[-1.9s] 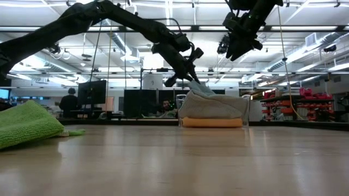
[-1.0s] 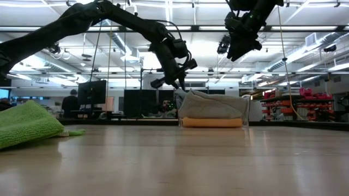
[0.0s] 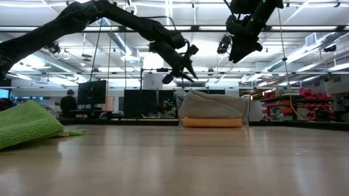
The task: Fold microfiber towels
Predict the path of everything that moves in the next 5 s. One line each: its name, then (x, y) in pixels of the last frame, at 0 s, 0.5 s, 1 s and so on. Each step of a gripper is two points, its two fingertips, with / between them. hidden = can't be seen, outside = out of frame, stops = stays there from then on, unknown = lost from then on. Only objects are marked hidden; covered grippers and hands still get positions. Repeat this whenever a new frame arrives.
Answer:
green microfiber towel: (23, 126) (23, 126) (23, 126) (23, 126) (23, 126) (23, 126) (23, 126) (23, 126) (23, 126) (23, 126) (32, 128)
robot's left gripper: (194, 82)/(197, 79) (197, 86)/(197, 86) (195, 94)/(196, 94) (190, 102)/(190, 102) (202, 80)/(203, 80) (179, 58)/(180, 56) (164, 56)/(164, 55) (144, 54)/(145, 54) (82, 38)/(84, 38) outside outside
robot's right gripper: (230, 61)/(234, 63) (230, 63)/(234, 65) (230, 63)/(234, 65) (227, 62)/(231, 64) (227, 60)/(231, 63) (248, 46)/(252, 50) (279, 29)/(282, 35) (305, 14)/(305, 22) (314, 4)/(309, 14) (318, 1)/(312, 11) outside/(315, 11)

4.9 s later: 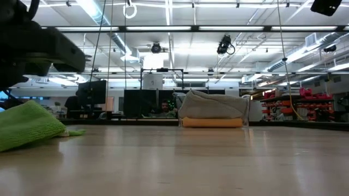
green microfiber towel: (24, 127) (65, 131) (106, 135) (106, 135) (106, 135) (113, 134) (172, 128) stops
robot's left gripper: outside (127, 142)/(129, 142) (227, 99)/(228, 98) (207, 67)/(208, 67) (69, 79)/(72, 79) (87, 141)/(96, 139) (195, 119)/(196, 118) (207, 77)/(208, 76) (197, 107)/(199, 106) (169, 143)/(166, 143) (206, 108)/(206, 103)
robot's right gripper: outside/(315, 11) (319, 0)/(314, 11) (319, 0)/(315, 11) (322, 2)/(317, 13) (322, 2)/(317, 13) (322, 2)/(317, 13) (322, 2)/(317, 13) (322, 2)/(317, 13) (320, 2)/(317, 13) (303, 6)/(302, 16) (299, 11)/(297, 20)

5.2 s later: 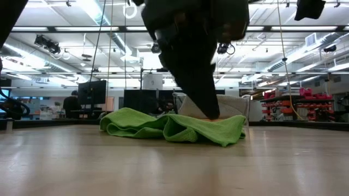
green microfiber towel: (173, 127) (173, 127) (174, 127) (179, 128) (189, 123) (209, 107) (214, 99) (225, 96) (229, 92) (229, 90) (223, 89)
robot's left gripper: (214, 117)/(214, 114) (209, 138)/(209, 137) (213, 141)/(215, 141) (227, 145)/(229, 145) (249, 112)/(250, 112) (250, 60)/(250, 59) (237, 29)/(238, 29) (237, 29)/(237, 29) (234, 17)/(234, 17) (229, 13)/(229, 13) (225, 9)/(225, 9)
robot's right gripper: (300, 11)/(297, 20) (299, 11)/(296, 20) (299, 10)/(296, 20) (299, 11)/(296, 20) (299, 11)/(296, 20) (295, 9)/(292, 18) (277, 12)/(273, 24) (265, 39)/(262, 49) (258, 51)/(256, 60) (262, 55)/(260, 64) (259, 66)/(258, 75)

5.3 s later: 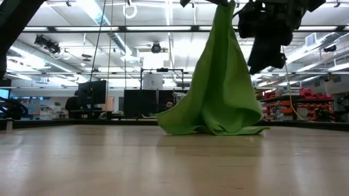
green microfiber towel: (220, 88) (220, 88) (227, 85) (235, 82) (240, 80) (241, 79) (245, 77) stops
robot's left gripper: (227, 7)/(227, 7) (226, 9)/(226, 9) (234, 0)/(234, 0) (234, 0)/(234, 0) outside (234, 1)/(234, 1) outside outside (233, 2)/(234, 2) stops
robot's right gripper: (249, 67)/(251, 75) (243, 23)/(243, 32) (229, 68)/(230, 68) (252, 69)/(252, 69) (266, 67)/(266, 67) (259, 45)/(259, 45) (244, 31)/(244, 32) (234, 62)/(234, 62) (246, 63)/(246, 63) (253, 61)/(253, 61) (255, 52)/(258, 54)

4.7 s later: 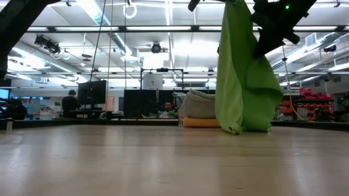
green microfiber towel: (245, 76) (244, 76) (239, 78) (237, 80) (235, 81) (236, 81) (237, 78) (235, 77) (235, 78) (237, 77) (240, 75)
robot's left gripper: (234, 2)/(234, 2) (234, 2)/(234, 2) (235, 1)/(235, 1) (233, 4)/(233, 4) (230, 8)/(230, 7) (233, 4)/(233, 4) outside outside outside outside outside
robot's right gripper: (254, 58)/(255, 58) (255, 53)/(259, 54) (249, 52)/(254, 53) (242, 57)/(246, 60) (240, 55)/(243, 57) (240, 56)/(243, 58) (238, 65)/(241, 66) (237, 66)/(238, 67) (246, 57)/(246, 57) (258, 38)/(258, 39) (251, 42)/(251, 46)

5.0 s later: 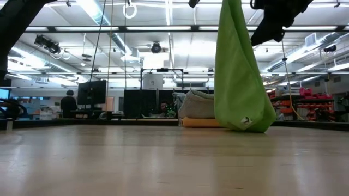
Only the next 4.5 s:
green microfiber towel: (240, 75) (240, 73) (240, 66) (239, 62) (238, 61) (236, 64) (239, 69) (234, 62) (230, 54) (225, 61)
robot's left gripper: outside outside outside outside outside outside (199, 11)/(199, 11) outside outside (176, 11)/(176, 11)
robot's right gripper: (251, 41)/(252, 45) (245, 49)/(246, 53) (240, 53)/(240, 57) (236, 62)/(237, 64) (240, 63)/(240, 63) (266, 53)/(266, 53) (280, 35)/(280, 35) (276, 8)/(276, 8) outside (258, 1)/(258, 1)

